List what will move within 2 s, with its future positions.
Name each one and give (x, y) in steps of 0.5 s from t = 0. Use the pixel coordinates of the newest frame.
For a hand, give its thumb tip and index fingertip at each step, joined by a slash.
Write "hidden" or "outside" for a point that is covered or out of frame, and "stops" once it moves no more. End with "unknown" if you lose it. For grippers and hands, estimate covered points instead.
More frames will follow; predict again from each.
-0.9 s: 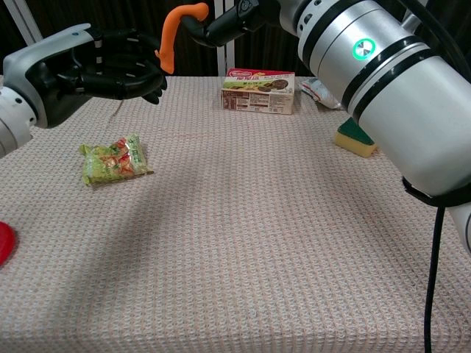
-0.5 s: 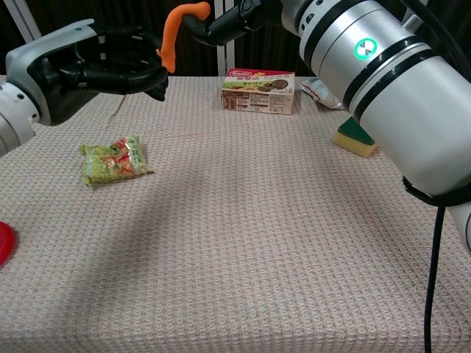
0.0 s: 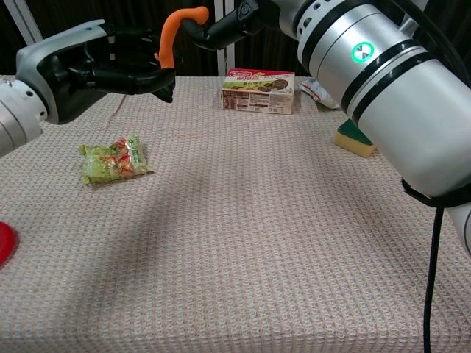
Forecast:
left robot hand: (171, 74)/(166, 49) (168, 74)/(161, 50) (169, 75)/(161, 54) (163, 71)/(155, 51) (160, 70)/(154, 52)

